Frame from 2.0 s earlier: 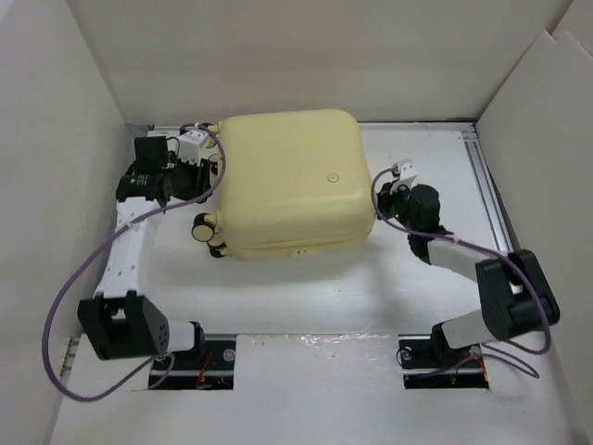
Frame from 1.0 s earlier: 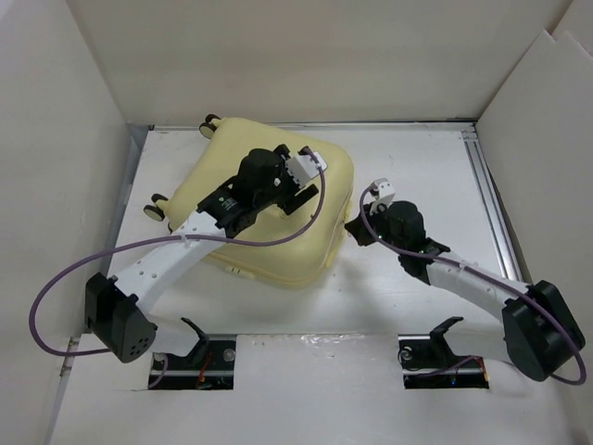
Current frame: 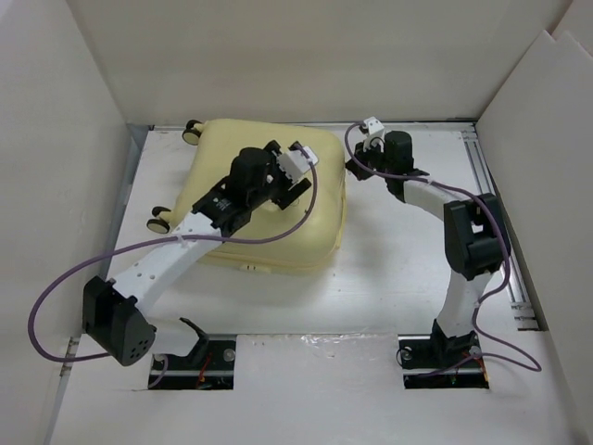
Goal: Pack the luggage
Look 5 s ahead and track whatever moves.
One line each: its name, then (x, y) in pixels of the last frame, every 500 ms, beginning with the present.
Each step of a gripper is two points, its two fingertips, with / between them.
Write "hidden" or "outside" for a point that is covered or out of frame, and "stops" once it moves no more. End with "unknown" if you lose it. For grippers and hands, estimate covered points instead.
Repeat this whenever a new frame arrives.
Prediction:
pale yellow hard-shell suitcase: (260, 196) (260, 196) (259, 190) (258, 180) (255, 187) (255, 187) (253, 186) (250, 186) stops
robot's left gripper: (277, 163)/(295, 185) (116, 220)/(118, 221) (150, 249)/(155, 252) (153, 175)/(160, 178) (207, 99)/(229, 113) (330, 179)/(339, 204) (331, 186)/(337, 198) (328, 186)/(335, 203) (295, 178)/(309, 198) (287, 241)/(289, 256) (277, 249)/(284, 273)
robot's right gripper: (344, 165)/(344, 165) (343, 165)/(343, 165) (343, 165)/(343, 165) (346, 190)/(346, 190) (330, 240)/(330, 240) (338, 239)/(338, 239) (363, 201)/(363, 201) (363, 209)/(377, 201) (331, 242)/(340, 227) (324, 233)/(327, 229) (326, 232)/(327, 231)

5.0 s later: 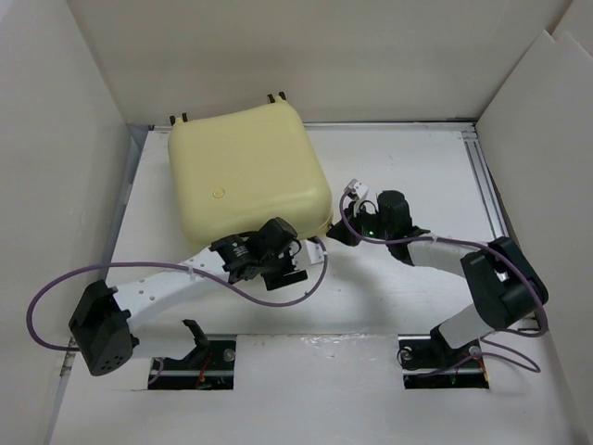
pale yellow hard-shell suitcase: (248, 184) (248, 184) (248, 185) (246, 185) (246, 185) (246, 185) (246, 184) (247, 184) (253, 184) (254, 183) (271, 179)
robot's left gripper: (278, 253)/(284, 277) (277, 257)/(283, 279) (278, 260)/(279, 263) (271, 266)/(272, 269) (271, 266)/(272, 269) (270, 266)/(271, 270) (272, 265)/(273, 269) (275, 261)/(276, 265) (333, 213)/(337, 237) (142, 182)/(153, 181) (193, 177)/(206, 178)
robot's right gripper: (326, 232)/(327, 231) (329, 232)/(330, 231) (326, 235)/(334, 224) (325, 232)/(331, 219) (321, 247)/(326, 234) (322, 239)/(322, 238) (337, 222)/(337, 222) (332, 205)/(332, 205) (342, 196)/(342, 196) (341, 197)/(341, 197) (353, 220)/(353, 220)

